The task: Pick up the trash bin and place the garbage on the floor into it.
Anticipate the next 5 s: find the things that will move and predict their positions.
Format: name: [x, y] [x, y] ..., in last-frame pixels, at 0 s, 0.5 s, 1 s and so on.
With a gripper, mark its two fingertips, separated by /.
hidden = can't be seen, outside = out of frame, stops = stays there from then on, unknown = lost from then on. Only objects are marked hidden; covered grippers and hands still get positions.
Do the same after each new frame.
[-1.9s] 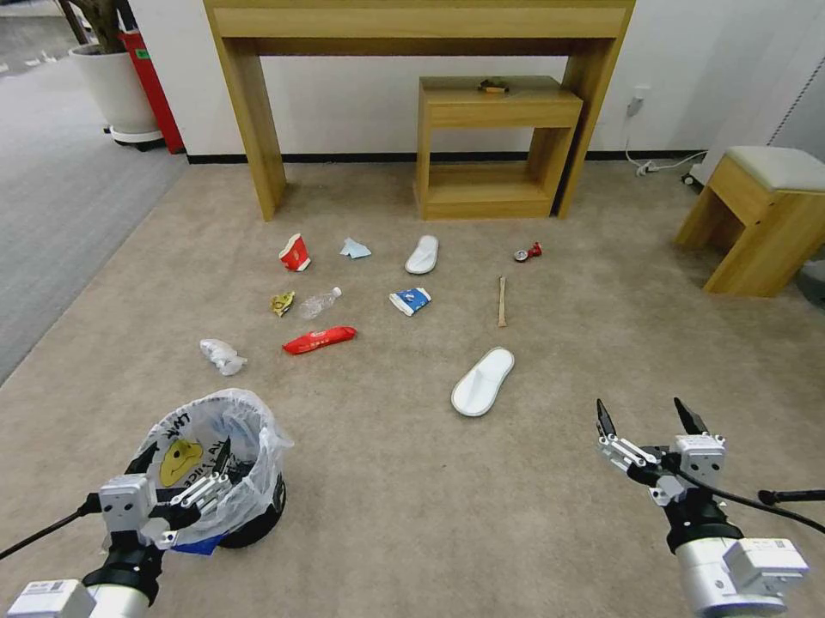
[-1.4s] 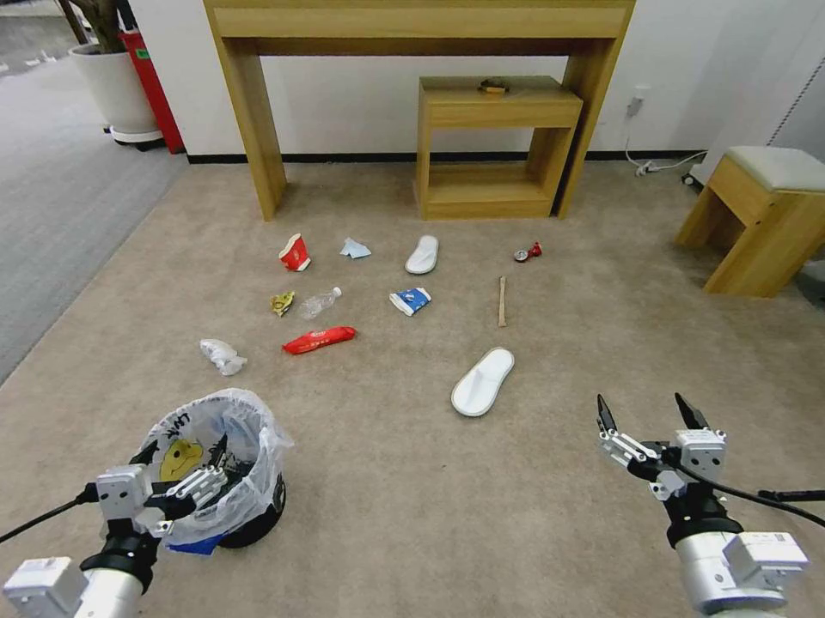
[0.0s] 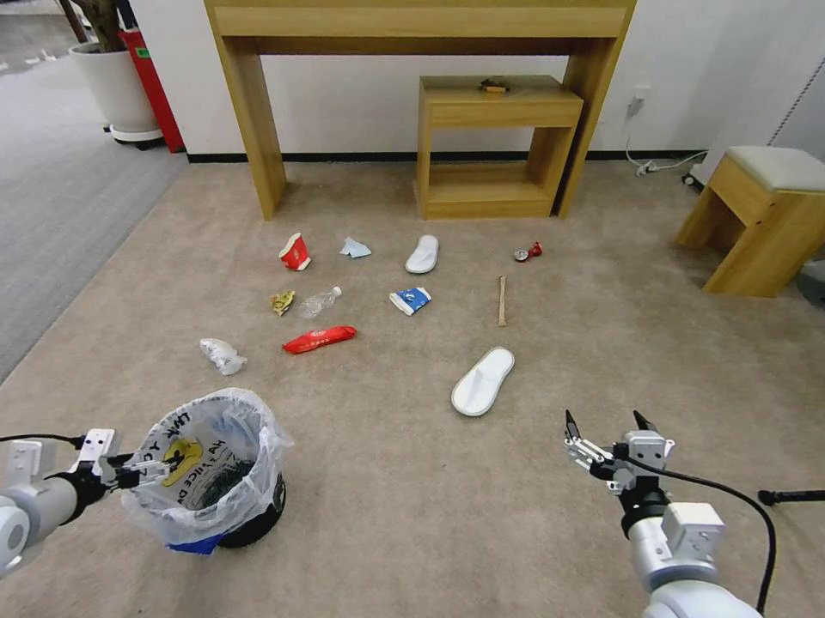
trash bin with plastic liner: [210, 471] [211, 474] [215, 479] [219, 490] [216, 503] [212, 515] [208, 511] [215, 502] stops
crumpled white plastic wrapper: [223, 357] [223, 357] [223, 357] [223, 357] [223, 357] [223, 357] [232, 359] [271, 371] [316, 391] [349, 418] [383, 447]
long red snack wrapper: [318, 340] [318, 340] [318, 340] [318, 340] [318, 340] [318, 340] [327, 342] [368, 354] [415, 372] [451, 396] [489, 422]
white slipper: [482, 382] [482, 382] [482, 382] [482, 382] [482, 382] [482, 382] [494, 385] [542, 400] [602, 424] [655, 457] [709, 490]
clear plastic bottle: [320, 304] [320, 304] [320, 304] [320, 304] [320, 304] [320, 304] [328, 305] [365, 314] [407, 330] [440, 350] [473, 372]
robot's left gripper: [131, 460]/[184, 461] [150, 469]/[188, 470] [166, 471]/[175, 471] [170, 468]/[170, 468] [163, 473]/[163, 473] [158, 506]/[158, 506] [145, 506]/[145, 506] [151, 497]/[151, 497] [155, 494]/[155, 493] stops
robot's right gripper: [635, 415]/[567, 414] [633, 415]/[566, 411] [632, 415]/[565, 411] [631, 415]/[563, 410] [630, 407]/[563, 404] [652, 408]/[580, 406] [645, 399]/[574, 399] [645, 398]/[574, 397] [643, 396]/[573, 394] [640, 398]/[571, 396] [630, 400]/[564, 399]

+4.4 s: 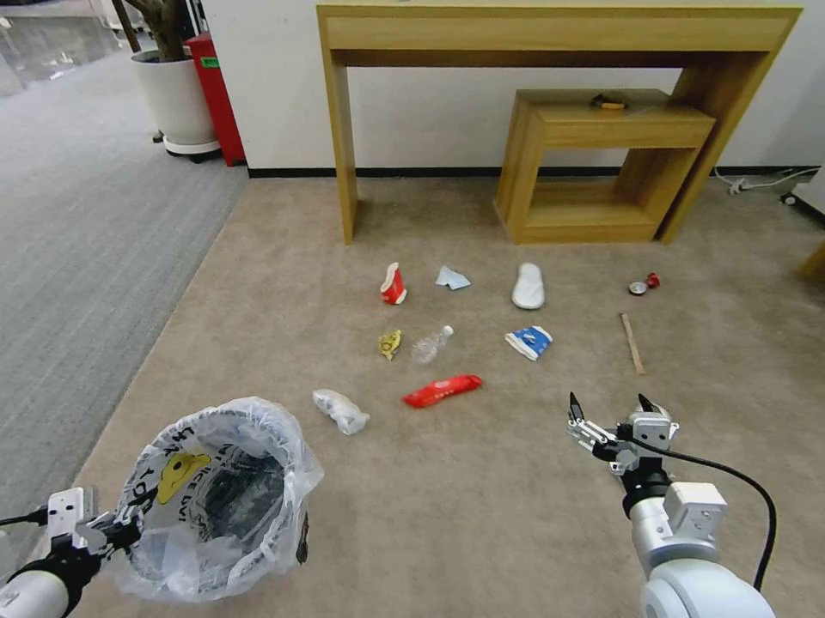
trash bin with plastic liner: [217, 500] [219, 497] [197, 495] [177, 491] [172, 491] [172, 490] [174, 489] [182, 494] [196, 497] [200, 492] [201, 491]
crumpled white plastic wrapper: [340, 411] [382, 445] [389, 453] [391, 454] [391, 454] [386, 445] [381, 434] [305, 312] [183, 399] [182, 474] [218, 509]
long red snack wrapper: [442, 390] [487, 421] [496, 427] stops
white slipper: [642, 449] [706, 488] [719, 497] stops
clear plastic bottle: [432, 345] [472, 371] [479, 376] [481, 377] [481, 377] [481, 377] [481, 377] hidden [481, 377] stops
robot's left gripper: [156, 494]/[156, 494] [158, 492]/[158, 491] [137, 496]/[137, 496] [109, 498]/[109, 498] [101, 501]/[102, 501] [103, 498]/[103, 498] [105, 497]/[105, 496] [111, 501]/[111, 500] [137, 496]/[138, 496] stops
robot's right gripper: [641, 398]/[572, 396] [634, 400]/[567, 398] [564, 392]/[512, 403] [439, 419]/[405, 447] [409, 439]/[381, 470] [401, 447]/[381, 467] [384, 450]/[381, 453] [328, 321]/[328, 321] [169, 431]/[169, 431] [212, 456]/[190, 486] [224, 431]/[175, 491]

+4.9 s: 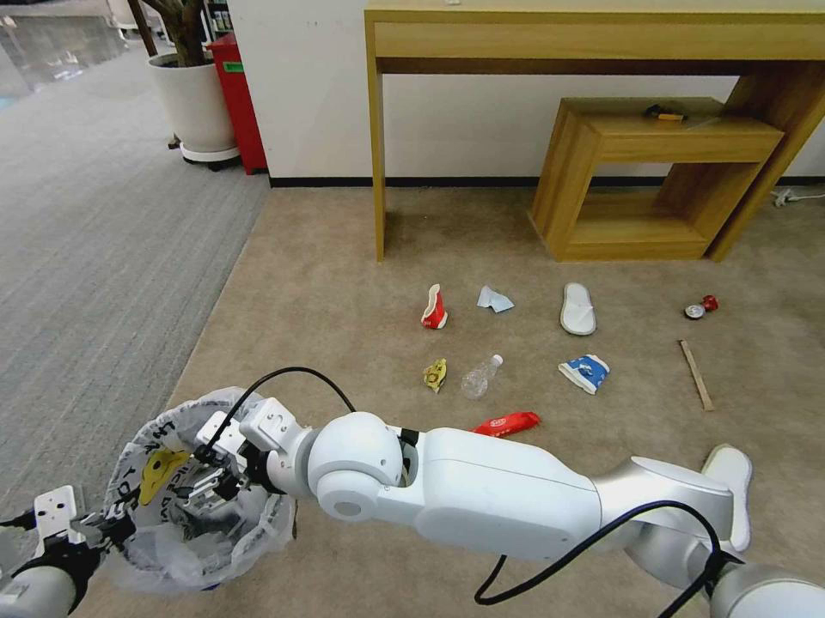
trash bin with plastic liner: [201, 491] [201, 494] [201, 498] [201, 502] [203, 503] [206, 503] [208, 506] [211, 506] [213, 503] [220, 502] [227, 500]
crumpled white plastic wrapper: [217, 509] [223, 511] [229, 513] [236, 515] [237, 517] [239, 518] [242, 519] [245, 519] [246, 518] [253, 515] [259, 513]
long red snack wrapper: [498, 429] [498, 429] [498, 429] [498, 429] [498, 438] [504, 463] [505, 469] [504, 473] [522, 462] [350, 405] [179, 347]
white slipper: [722, 498] [722, 498] [722, 498] [722, 498] [727, 510] [746, 542] [751, 551] stops
clear plastic bottle: [481, 377] [481, 377] [481, 377] [481, 377] [482, 385] [485, 404] [486, 409] [486, 409] [486, 409] hidden hidden
robot's left gripper: [138, 493]/[138, 493] [132, 502]/[132, 502] [133, 506]/[134, 505] [134, 507]/[135, 507] [135, 508]/[135, 508] [139, 508]/[139, 508] [144, 512]/[144, 512] [146, 511]/[146, 510] [147, 508]/[148, 507] [152, 505]/[152, 505] [164, 504]/[164, 504]
robot's right gripper: [222, 435]/[178, 490] [258, 371]/[202, 418] [490, 358]/[445, 379] [580, 389]/[531, 398] [571, 402]/[524, 407] [562, 416]/[516, 417] [538, 467]/[497, 455] [527, 476]/[500, 463] [526, 453]/[521, 451] [476, 329]/[475, 329] [193, 312]/[193, 313]

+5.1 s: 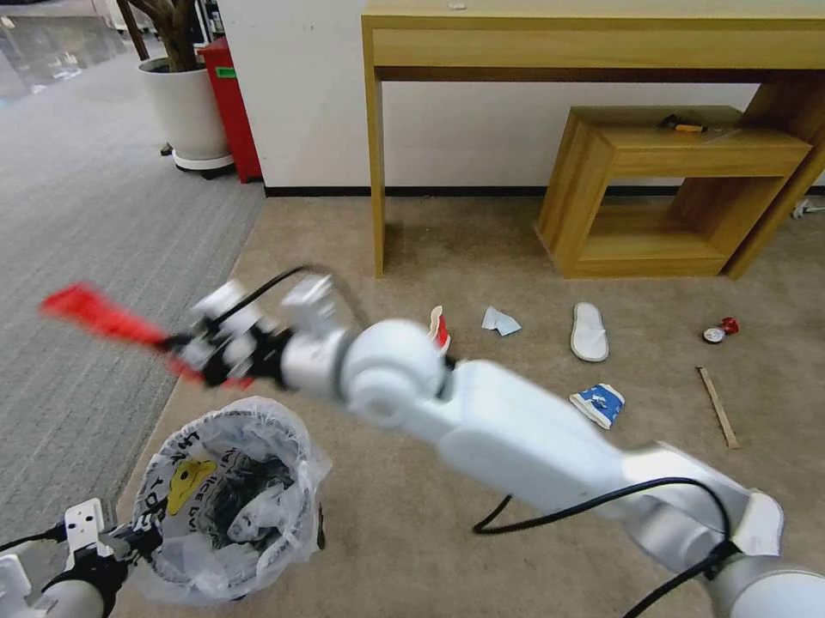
trash bin with plastic liner: [228, 500] [222, 496] [223, 500] [226, 506] [230, 510] [235, 510] [234, 513] [234, 513] [236, 512] [240, 509] [245, 504]
crumpled white plastic wrapper: [260, 512] [255, 510] [262, 502] [263, 512] [266, 518] [271, 519] [269, 522] [269, 522] [271, 520] [275, 516] [279, 511]
long red snack wrapper: [144, 336] [169, 454] [228, 487] [230, 495] [233, 500] [239, 502] [236, 505] [236, 505] [238, 503] [242, 500] [246, 496]
white slipper: [751, 552] [751, 552] [751, 552] [731, 553] [683, 553] [593, 552] [598, 553] [601, 553] [597, 527] [525, 423] [376, 340]
clear plastic bottle: hidden [486, 409] [486, 409] [472, 410] [435, 411] [361, 411] stops
robot's right gripper: [157, 345]/[156, 345] [174, 440]/[163, 451] [225, 402]/[180, 437] [463, 365]/[417, 392] [557, 413]/[510, 431] [615, 484]/[567, 500] [632, 546]/[582, 550] [609, 544]/[584, 545] [595, 539]/[595, 539] [554, 396]/[554, 396] [306, 314]/[306, 315]

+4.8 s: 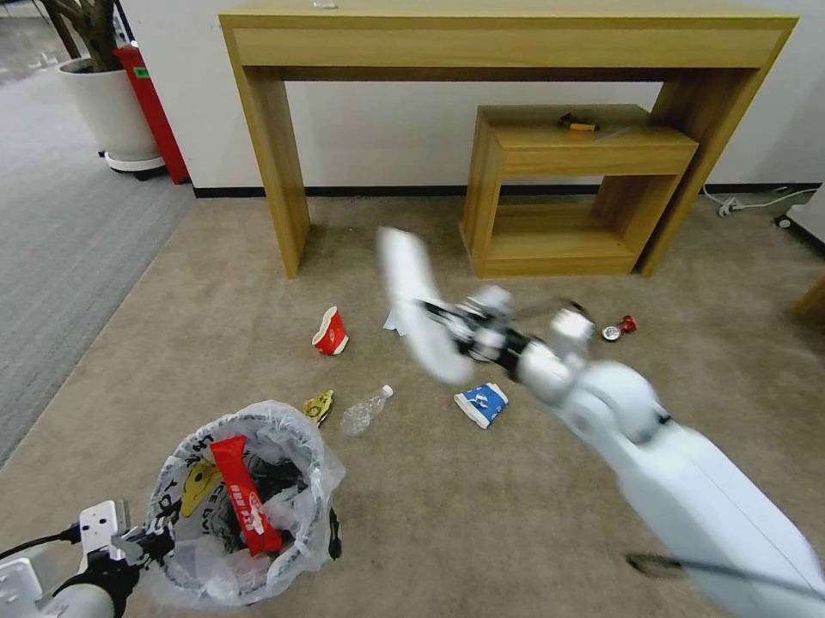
trash bin with plastic liner: [245, 505] [246, 502] [246, 500] [227, 505] [209, 511] [199, 515] stops
long red snack wrapper: [245, 497] [247, 495] [250, 493] [233, 499] [216, 504] [207, 507] stops
white slipper: [423, 306] [305, 391] [188, 475] [189, 488] [189, 501] [191, 509] stops
clear plastic bottle: [366, 411] [366, 411] [366, 411] [366, 411] [366, 411] [366, 418] [367, 435] [386, 459] [410, 487] [425, 505] [425, 505]
robot's left gripper: [179, 506]/[180, 506] [184, 502]/[184, 502] [184, 499]/[185, 499] [177, 499]/[177, 499] [153, 508]/[154, 508] [133, 519]/[133, 519] [136, 520]/[136, 519] [140, 518]/[140, 518] [139, 518]/[140, 517] [130, 525]/[130, 525] [138, 524]/[139, 524]
robot's right gripper: [416, 300]/[415, 300] [164, 426]/[164, 426] [200, 457]/[188, 482] [266, 377]/[226, 425] [493, 354]/[448, 377] [577, 382]/[529, 398] [567, 380]/[520, 396] [558, 384]/[512, 399] [536, 396]/[491, 413] [498, 454]/[455, 467] [482, 484]/[440, 480]

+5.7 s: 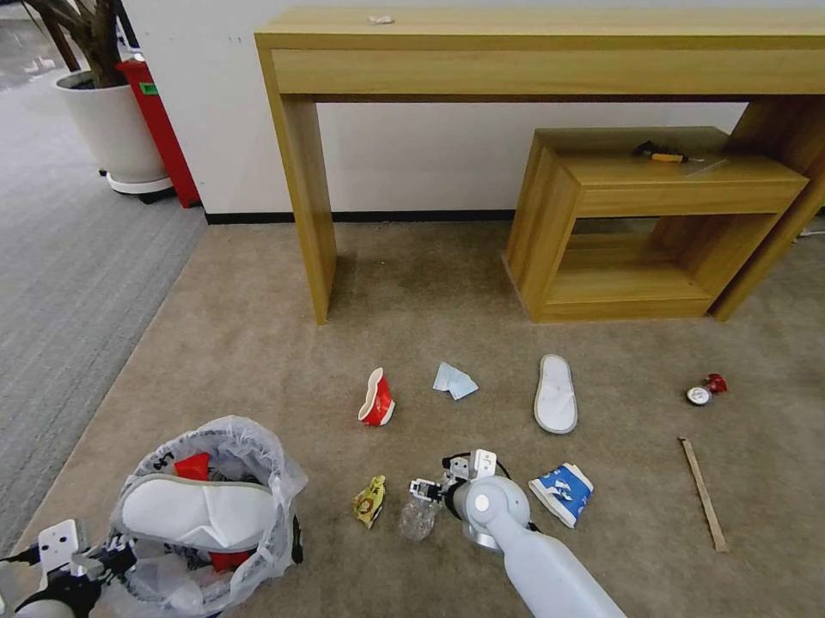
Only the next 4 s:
trash bin with plastic liner: [206, 518] [209, 516] [211, 514] [223, 506] [231, 506] [227, 500] [210, 502] stops
long red snack wrapper: [213, 511] [215, 509] [217, 508] [227, 500] [236, 498] [233, 496] [218, 498] stops
white slipper: [197, 514] [200, 512] [202, 510] [213, 502] [223, 497] [223, 496] [205, 499] stops
clear plastic bottle: [425, 506] [434, 490] [443, 473] [424, 370] [206, 395] [211, 456] [225, 504] [233, 522] [236, 521]
robot's left gripper: [140, 525]/[140, 525] [144, 523]/[145, 522] [144, 521]/[144, 520] [155, 512]/[156, 512] [168, 503]/[168, 503] [167, 504]/[167, 504] [148, 504]/[148, 504] stops
robot's right gripper: [452, 498]/[412, 486] [442, 500]/[420, 492] [438, 482]/[432, 481] [424, 363]/[423, 363] [199, 379]/[197, 381] [200, 445]/[185, 469] [276, 365]/[230, 406] [407, 405]/[381, 441] [371, 471]/[356, 517]

